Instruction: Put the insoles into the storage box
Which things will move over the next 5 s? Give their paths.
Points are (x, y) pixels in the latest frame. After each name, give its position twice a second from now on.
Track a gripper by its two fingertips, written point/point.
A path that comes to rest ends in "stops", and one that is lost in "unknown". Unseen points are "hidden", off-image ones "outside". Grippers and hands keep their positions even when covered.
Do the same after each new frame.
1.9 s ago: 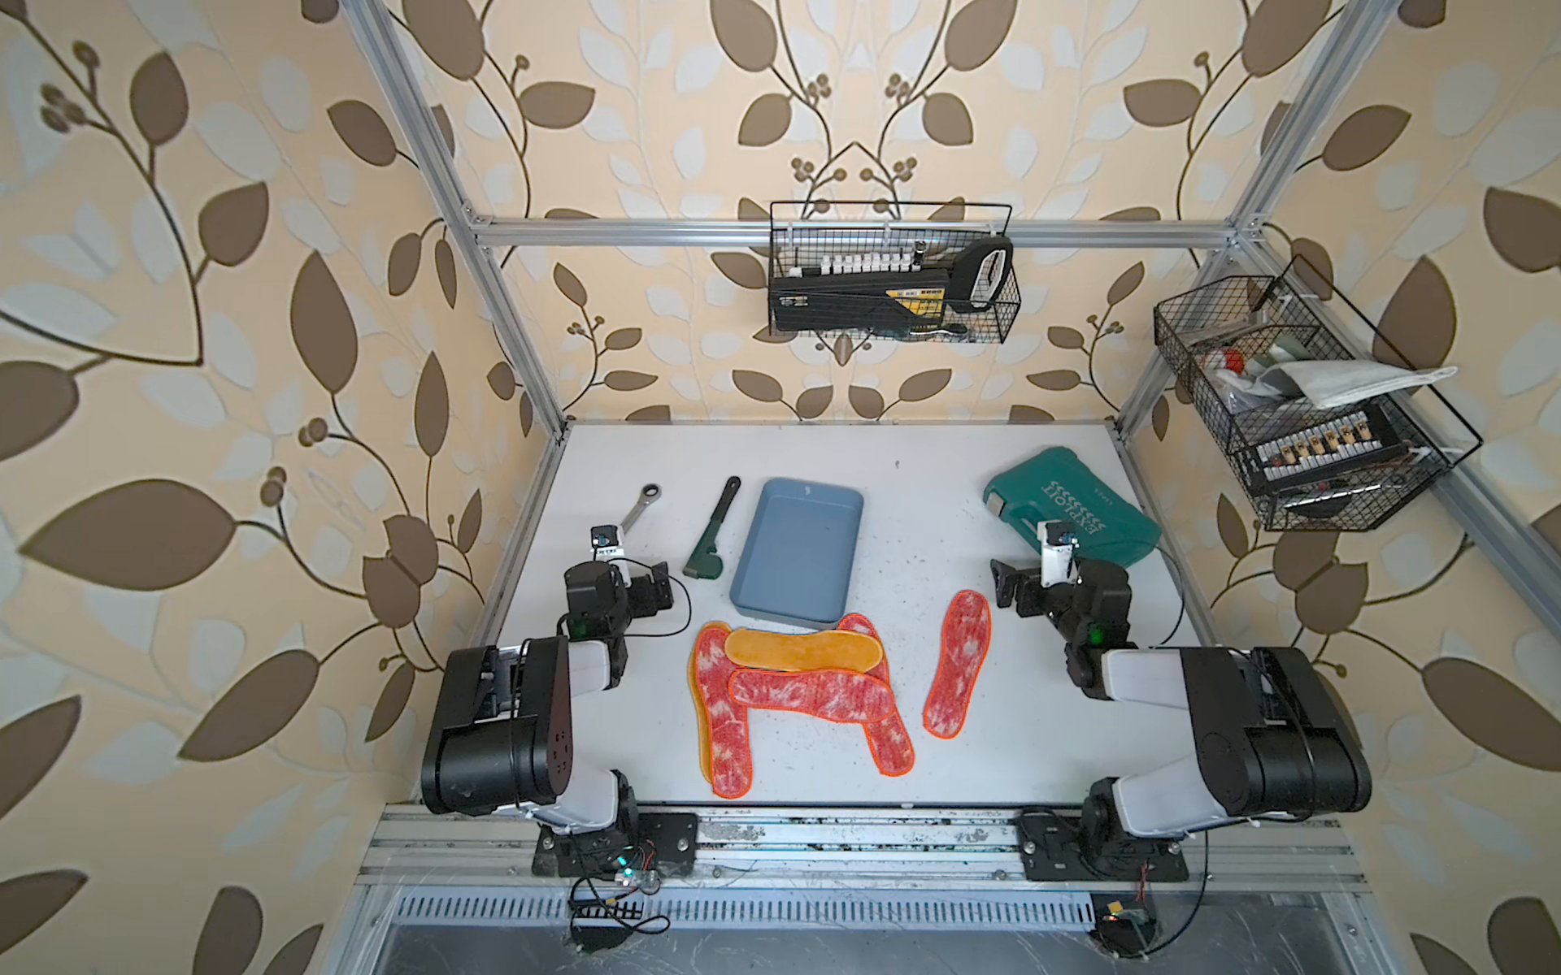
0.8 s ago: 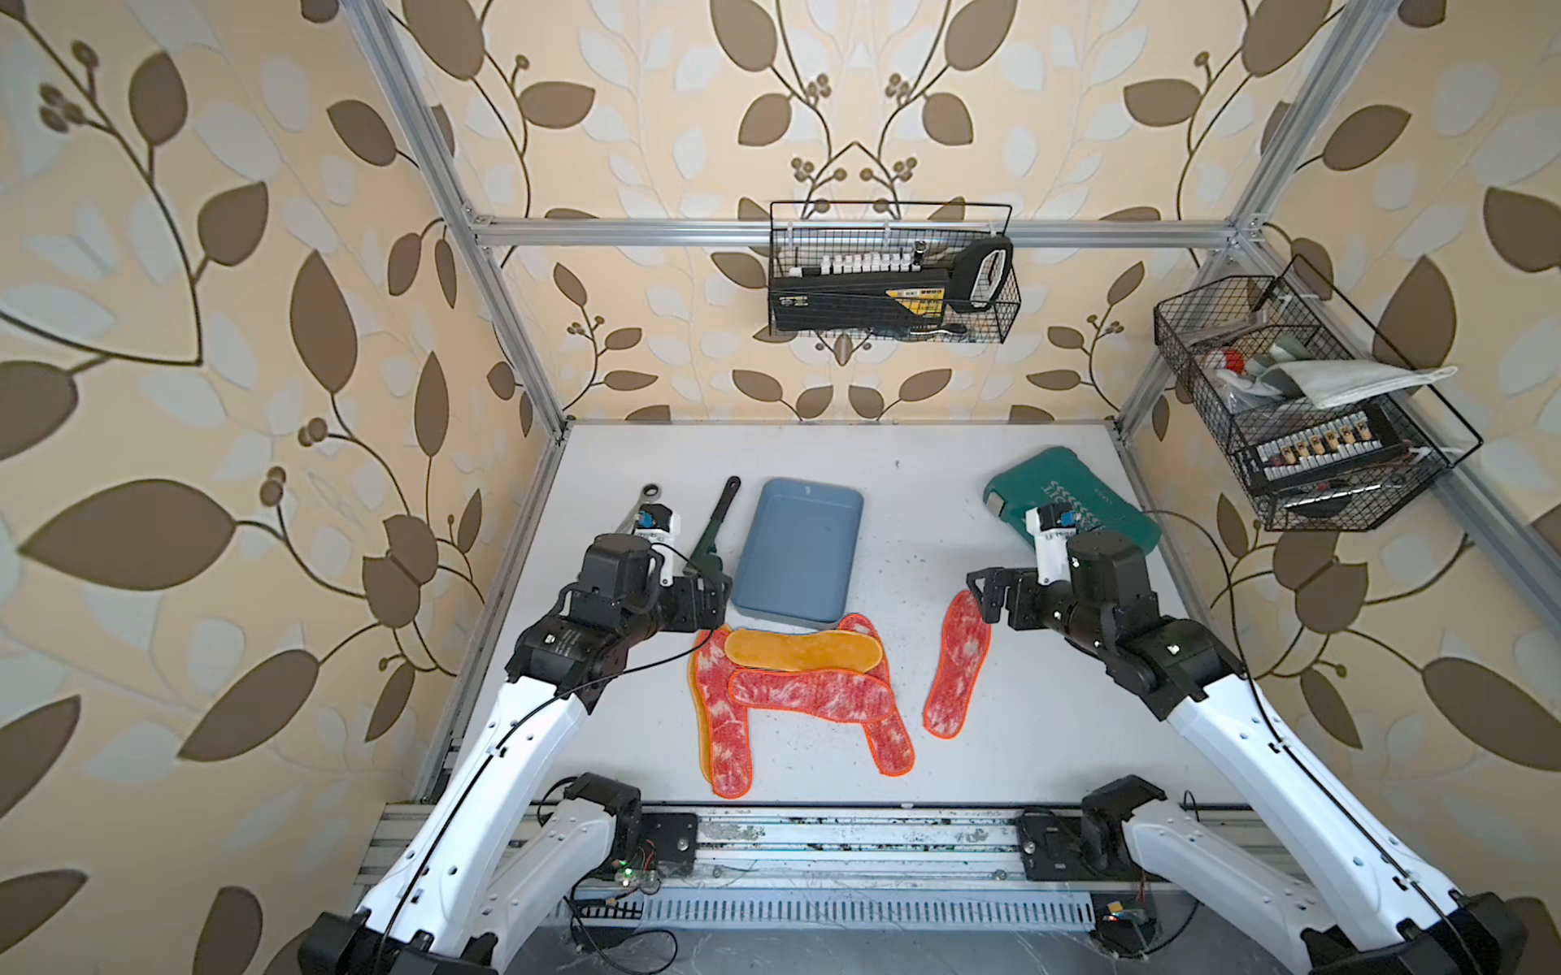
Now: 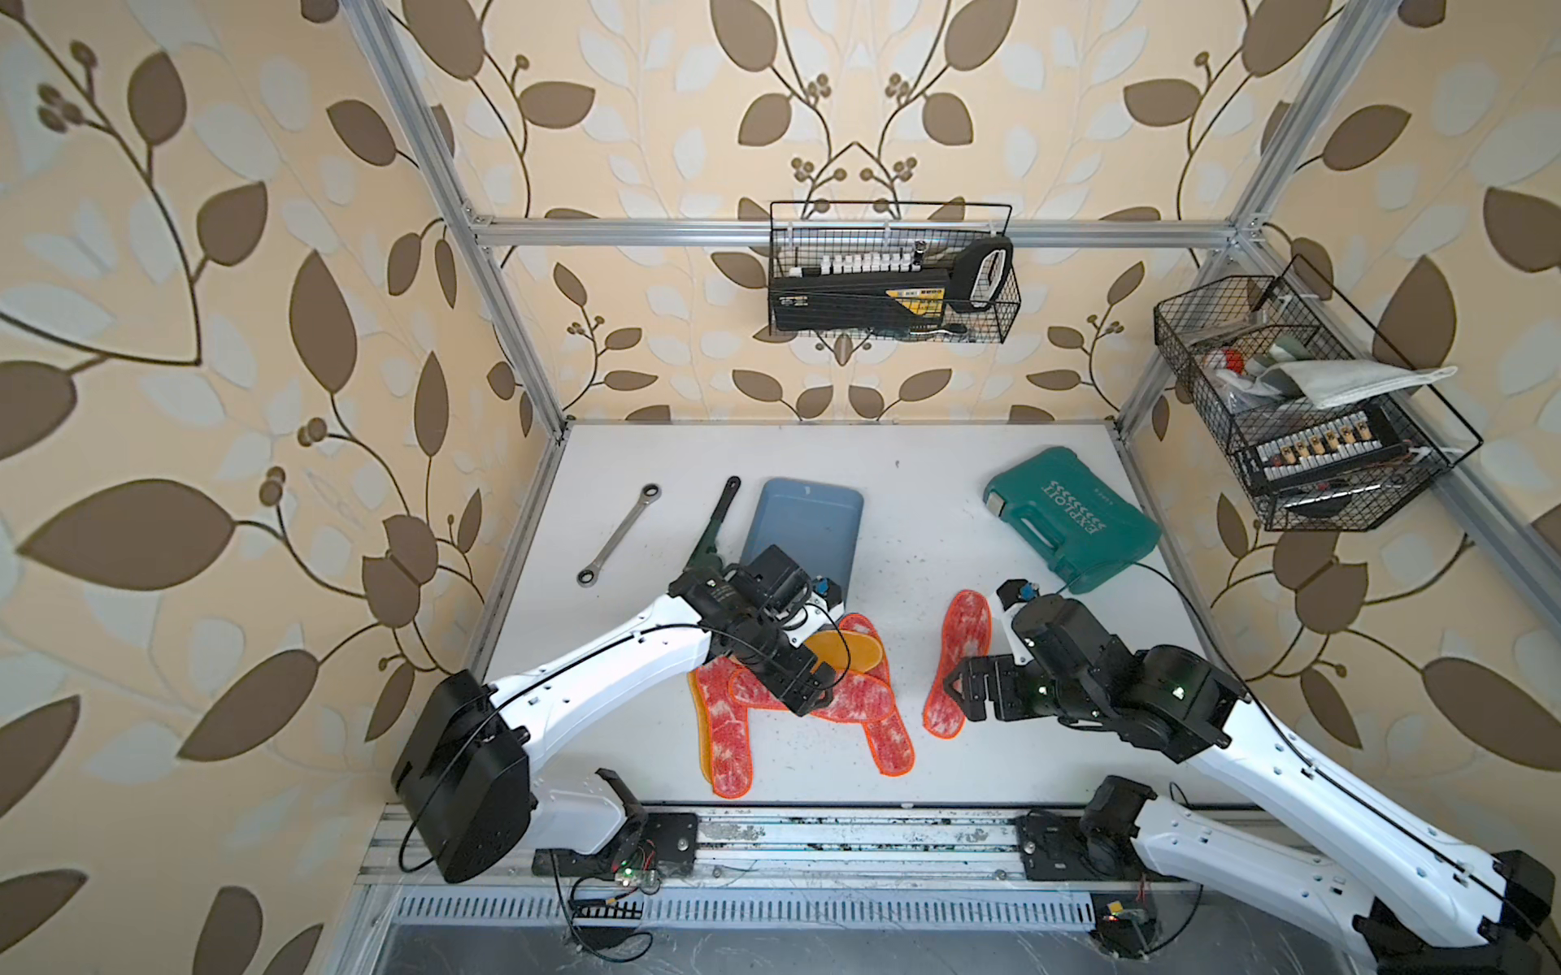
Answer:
red patterned insole: (803, 692) (803, 692) (803, 693) (807, 700) (811, 708) (820, 705) (820, 650) (825, 621) (828, 615) (824, 593) (809, 564)
robot's left gripper: (785, 662)/(828, 701) (804, 666)/(836, 702) (807, 672)/(830, 702) (814, 684)/(823, 699) (812, 695)/(813, 696) (815, 691)/(816, 692) (809, 623)/(811, 623) (810, 618)/(812, 618) (815, 615)/(816, 615) (757, 608)/(811, 599) (694, 578)/(757, 562)
robot's right gripper: (946, 685)/(1010, 680) (951, 698)/(1015, 695) (949, 700)/(1013, 698) (949, 703)/(1012, 701) (949, 702)/(1012, 700) (948, 690)/(1011, 690) (909, 641)/(957, 651) (849, 606)/(876, 616) (829, 609)/(836, 612) (836, 593)/(838, 594) (803, 556)/(805, 557)

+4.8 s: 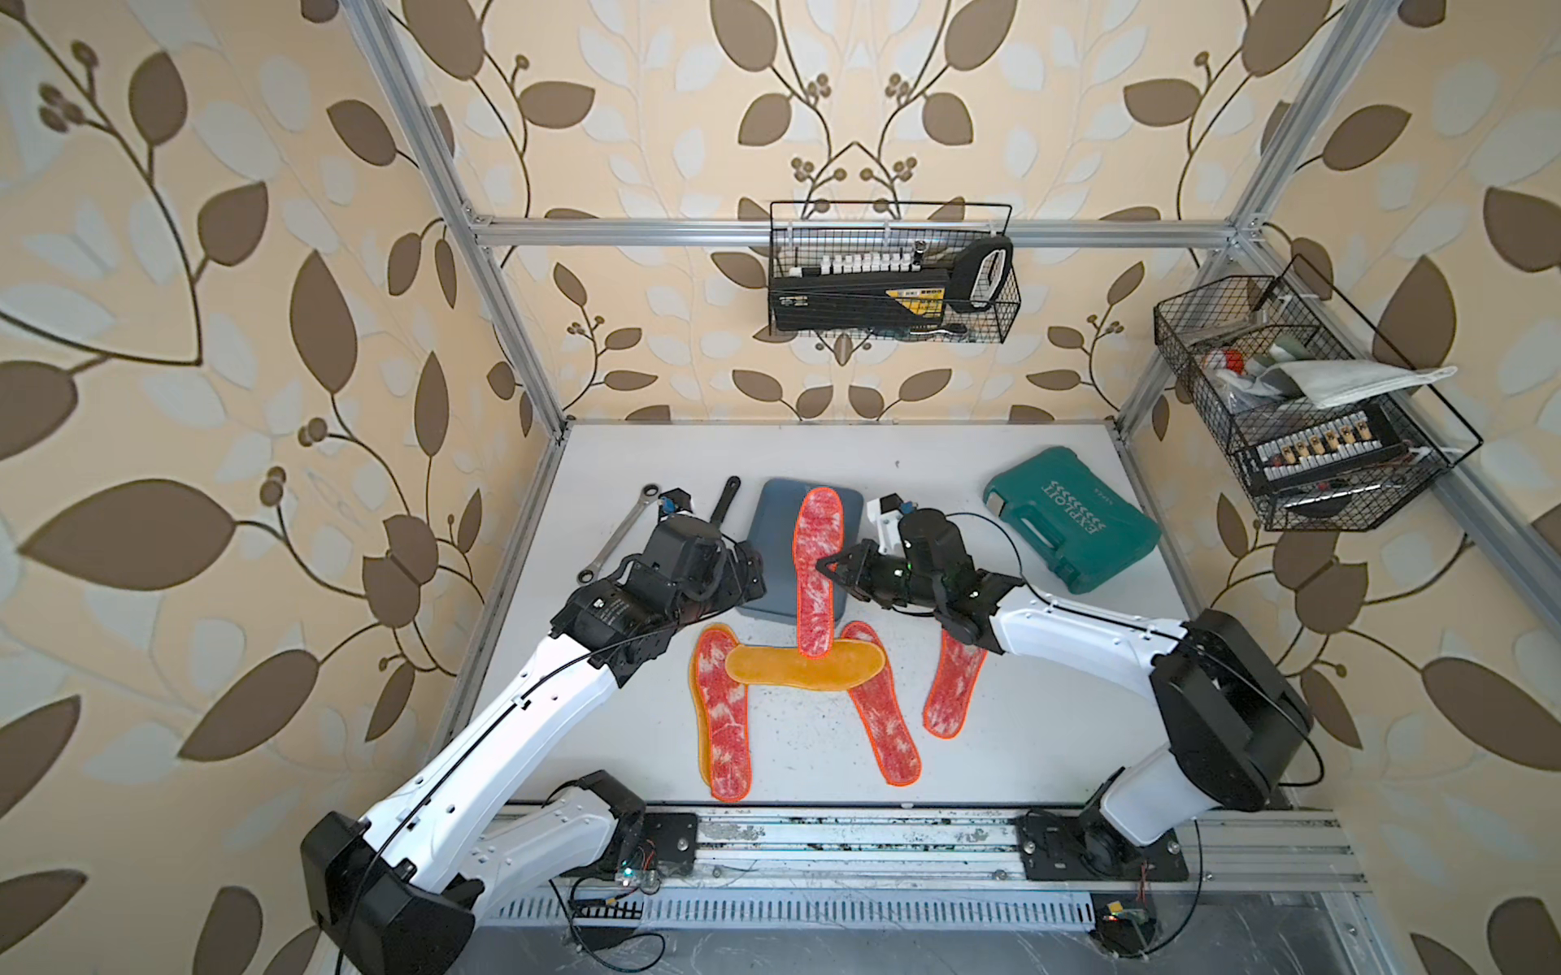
red patterned insole: (817, 570) (791, 551) (780, 546) stops
robot's left gripper: (698, 579)/(760, 561) (688, 583)/(750, 566) (686, 597)/(747, 580) (685, 604)/(746, 586) (685, 611)/(745, 593) (678, 623)/(738, 602) (663, 700)/(718, 670) (691, 720)/(725, 703) (705, 714)/(732, 702) (703, 719)/(731, 708) (712, 715)/(713, 714)
robot's right gripper: (819, 565)/(821, 567) (789, 551)/(790, 552) (787, 538)/(788, 540) (782, 543)/(785, 545) (770, 535)/(786, 550) (790, 532)/(820, 556) (826, 544)/(867, 559) (876, 613)/(925, 617) (875, 620)/(925, 623) (873, 626)/(921, 630) (869, 629)/(917, 634)

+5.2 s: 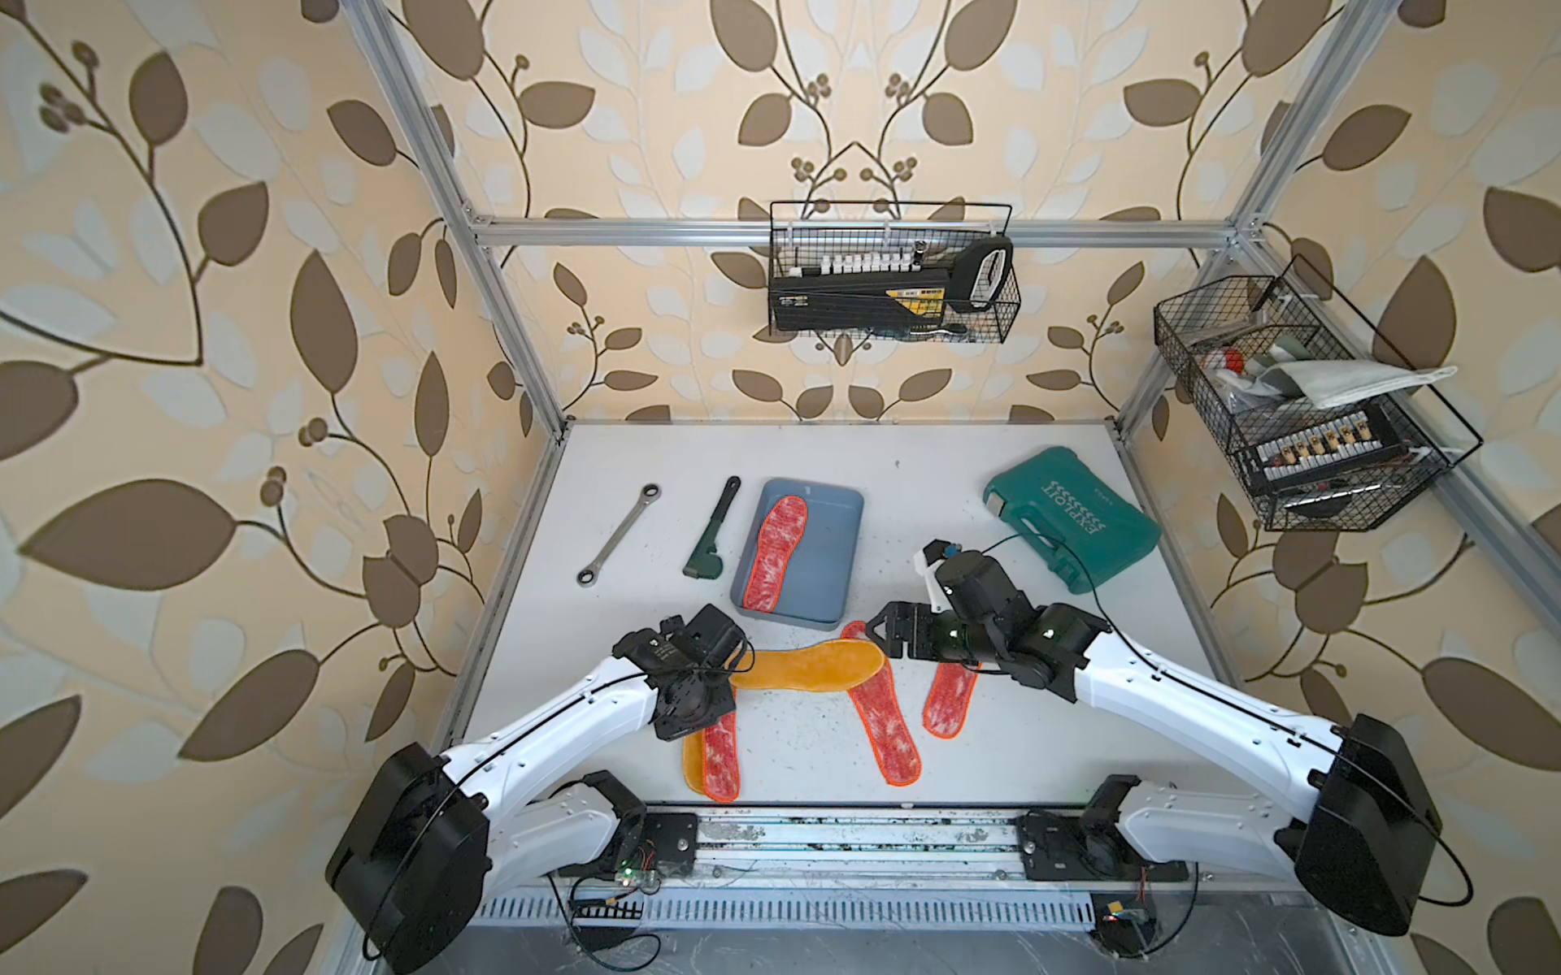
red patterned insole: (717, 712) (717, 697) (740, 695) (755, 690) (758, 688) (770, 666) (785, 632) (795, 609) (802, 601) (798, 559) (804, 549)
robot's left gripper: (703, 713)/(705, 712) (699, 695)/(701, 695) (728, 692)/(730, 691) (741, 687)/(744, 686) (742, 687)/(748, 684) (726, 689)/(759, 677) (751, 626)/(786, 612) (782, 588)/(791, 582) (790, 580)/(791, 580) (793, 536)/(794, 536) (802, 531)/(803, 530)
robot's right gripper: (867, 630)/(915, 635) (857, 634)/(903, 638) (809, 671)/(852, 671) (772, 686)/(802, 691) (756, 671)/(765, 675) (770, 656)/(772, 657) (800, 603)/(801, 605) (804, 594)/(805, 596) (819, 585)/(828, 595) (911, 555)/(930, 572) (926, 560)/(949, 578)

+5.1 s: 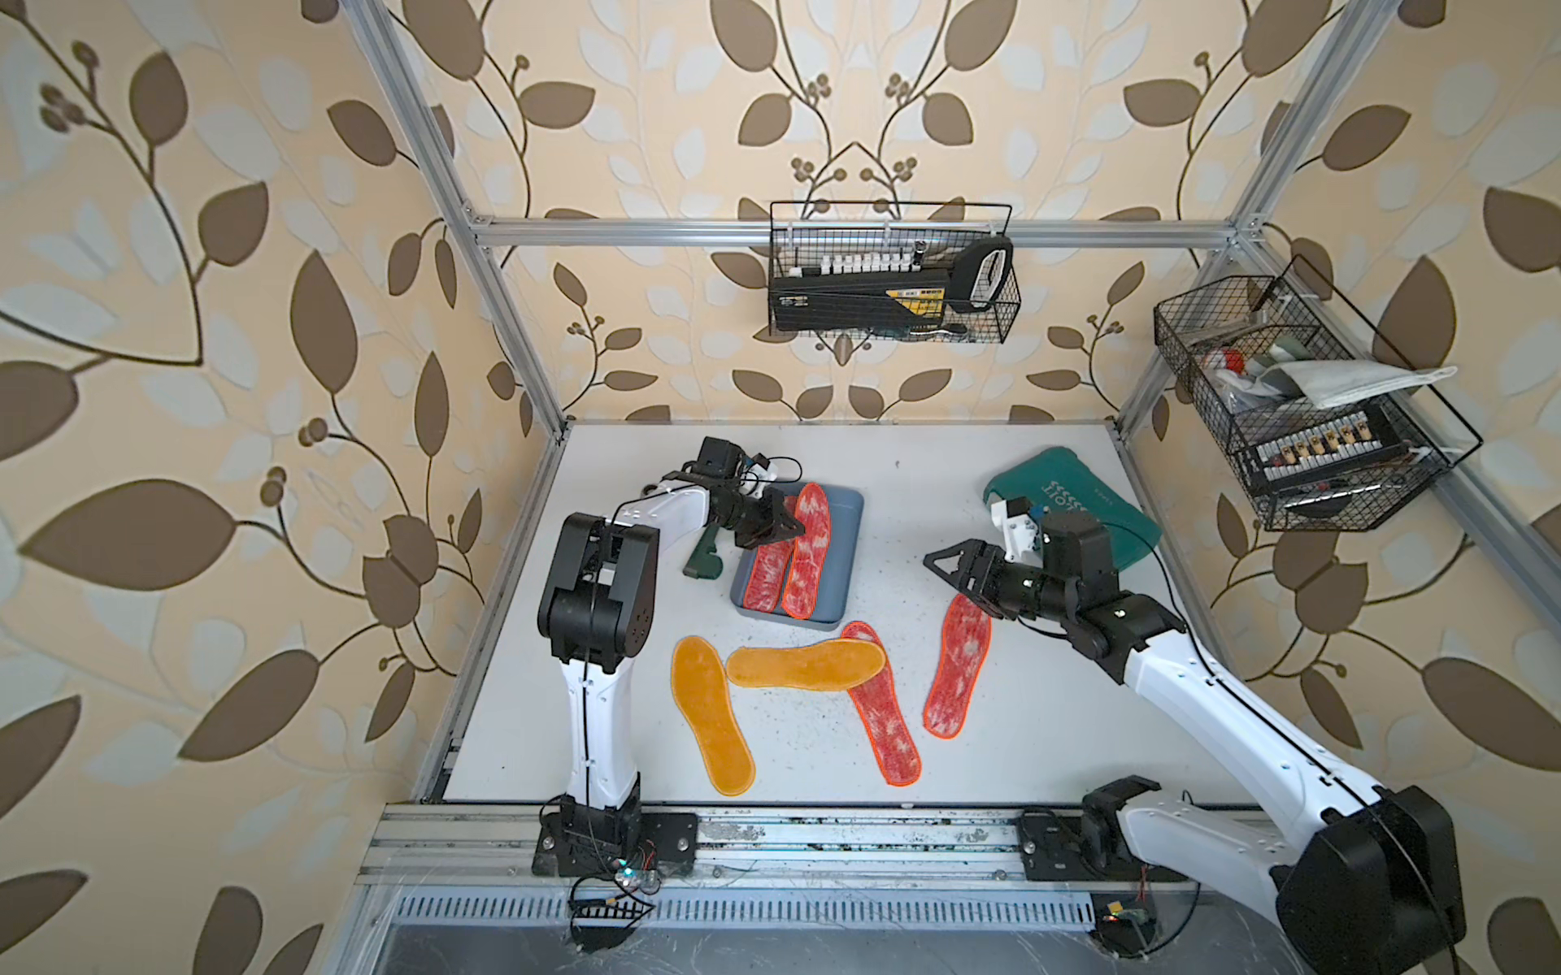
robot's left gripper: (803, 531)/(803, 530) (812, 543)/(812, 542) (815, 544)/(820, 541) (808, 554)/(832, 545) (793, 556)/(830, 551) (787, 535)/(830, 536) (757, 607)/(804, 618) (746, 638)/(803, 653) (760, 652)/(808, 676) (779, 651)/(812, 680) (783, 644)/(811, 673)
robot's right gripper: (926, 560)/(949, 578) (925, 561)/(948, 580) (925, 561)/(948, 580) (927, 561)/(951, 580) (931, 563)/(956, 582) (932, 567)/(959, 584) (937, 582)/(974, 595) (938, 592)/(979, 602) (944, 602)/(988, 608) stops

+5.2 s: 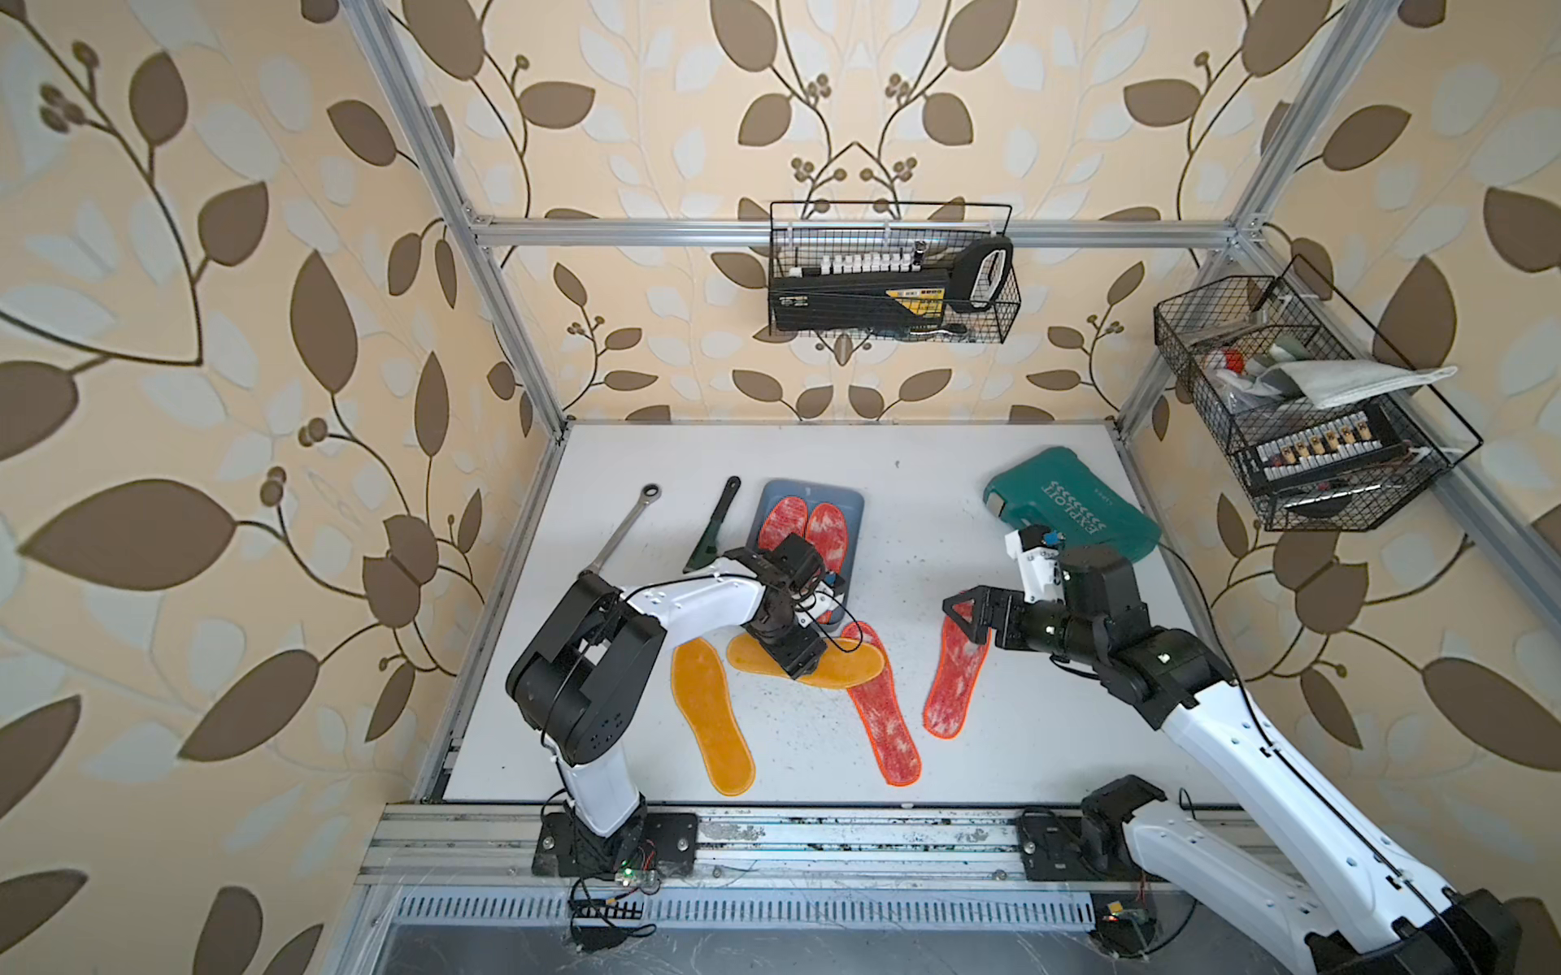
yellow insole: (807, 661) (807, 661) (807, 665) (807, 676) (807, 682) (804, 684) (806, 645) (819, 605) (830, 590) (838, 584) (846, 577)
robot's left gripper: (784, 642)/(812, 671) (789, 636)/(817, 666) (793, 646)/(822, 676) (792, 664)/(819, 691) (795, 670)/(808, 683) (801, 677)/(804, 680) (798, 653)/(802, 654) (804, 601)/(808, 600) (828, 596)/(831, 594) (828, 591)/(833, 588) (796, 590)/(834, 581)
robot's right gripper: (945, 605)/(989, 611) (943, 606)/(987, 611) (942, 605)/(985, 610) (941, 606)/(984, 612) (941, 607)/(983, 613) (941, 607)/(983, 614) (940, 602)/(977, 611) (900, 596)/(925, 606) (858, 585)/(874, 595) (850, 578)/(852, 580) (860, 569)/(861, 570)

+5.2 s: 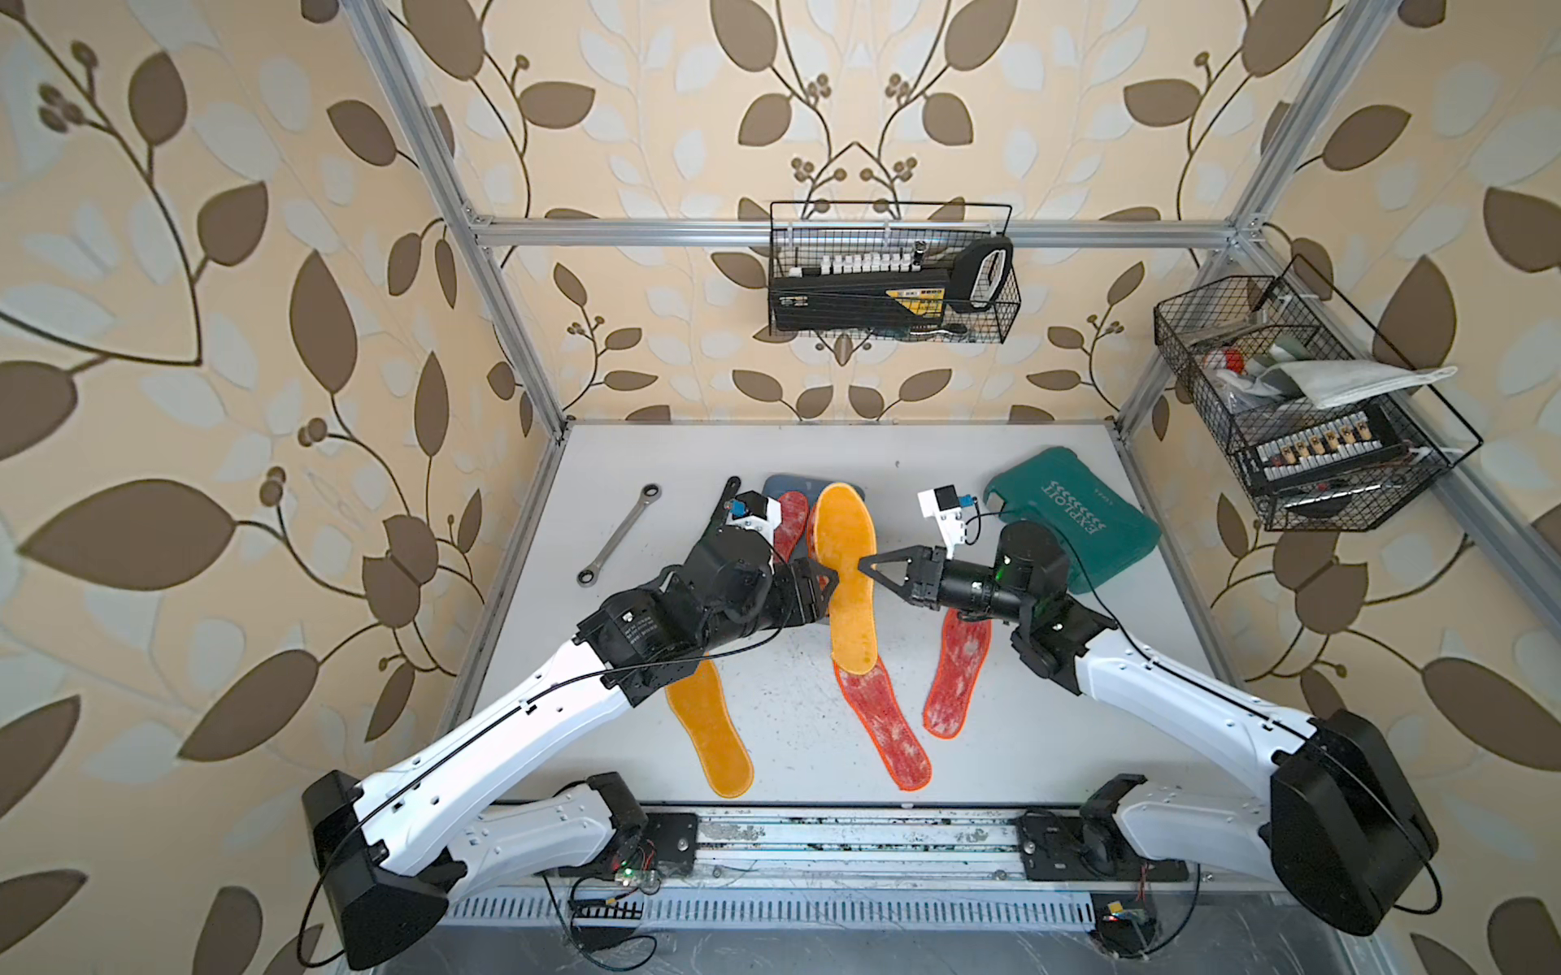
yellow insole: (849, 575) (823, 561) (797, 546) (775, 535) (774, 539) stops
robot's left gripper: (797, 583)/(834, 576) (782, 567)/(817, 566) (720, 555)/(769, 542) (703, 568)/(754, 549) (707, 575)/(757, 556) (707, 578)/(757, 558) (710, 580)/(760, 560) (713, 581)/(762, 561) (714, 586)/(763, 566) (716, 588)/(764, 567) (681, 619)/(733, 596)
robot's right gripper: (861, 564)/(862, 565) (862, 546)/(863, 546) (816, 524)/(817, 526) (783, 514)/(785, 516) (784, 526)/(785, 528) (788, 534)/(790, 535) (783, 539)/(785, 540) (777, 527)/(778, 529) (781, 543)/(787, 548) (779, 536)/(801, 552) (792, 524)/(821, 537)

